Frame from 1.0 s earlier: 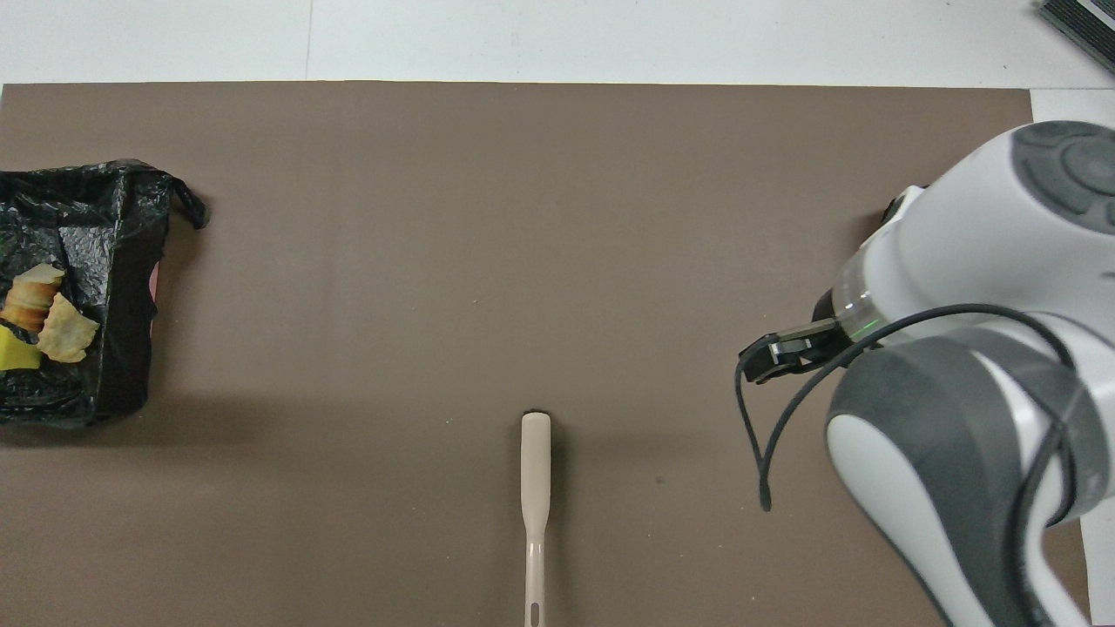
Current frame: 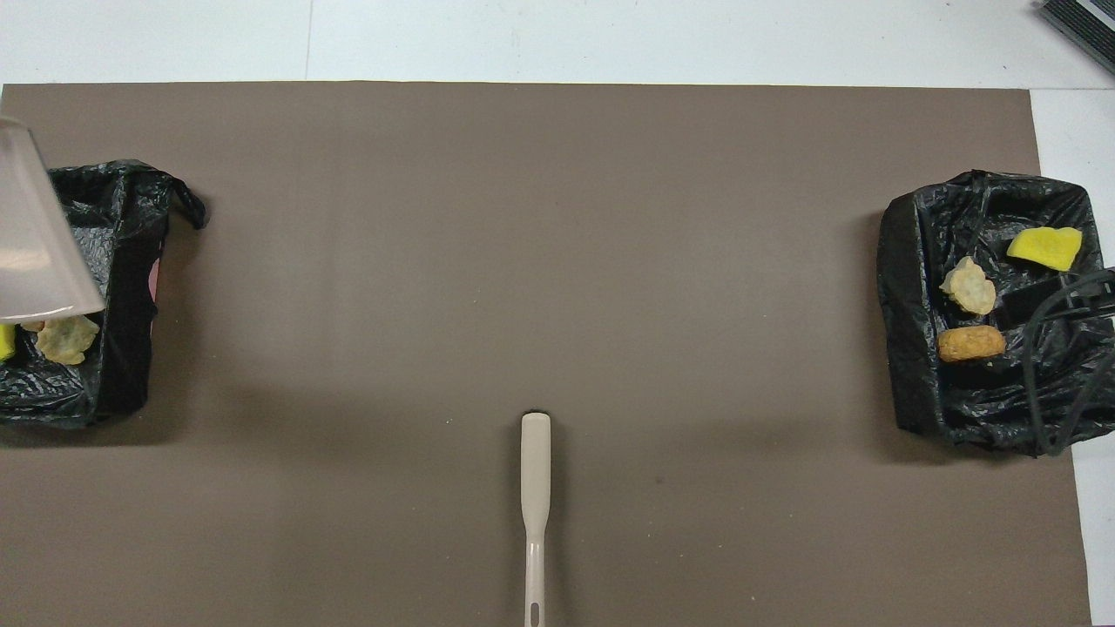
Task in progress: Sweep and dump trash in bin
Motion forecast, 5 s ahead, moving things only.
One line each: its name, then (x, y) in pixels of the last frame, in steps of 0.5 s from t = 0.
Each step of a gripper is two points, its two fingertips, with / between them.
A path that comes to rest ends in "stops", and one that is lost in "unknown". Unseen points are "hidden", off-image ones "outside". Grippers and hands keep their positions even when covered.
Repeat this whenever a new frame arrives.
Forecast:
beige dustpan: (7, 235) (128, 145) (302, 135) (417, 157) (472, 189) (500, 208) (535, 236) stops
robot's left gripper: outside (27, 257)/outside (302, 248)/(274, 244) (446, 260)/(421, 263) (509, 286)/(486, 292) (521, 296)/(499, 300) (554, 320)/(533, 322) (568, 318)/(531, 322) (561, 303)/(493, 313) (470, 291)/(389, 296) (255, 299)/(165, 292)

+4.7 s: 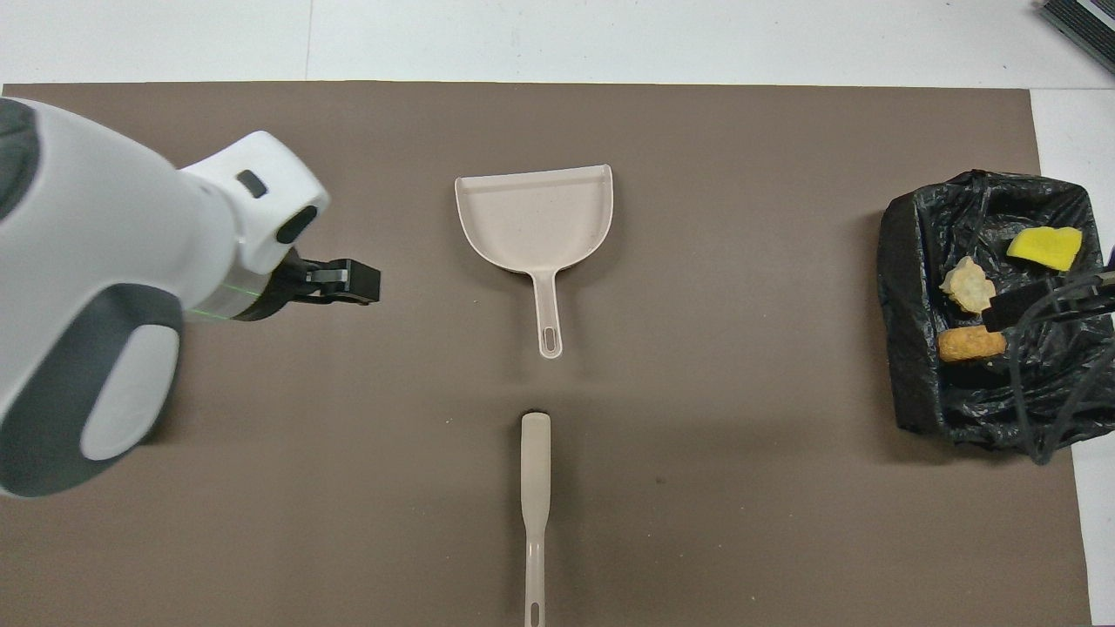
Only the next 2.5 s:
robot's left gripper: (368, 291)/(280, 292) (170, 313)/(78, 301) (71, 324)/outside (84, 308)/outside (109, 322)/(0, 321) (59, 375)/outside

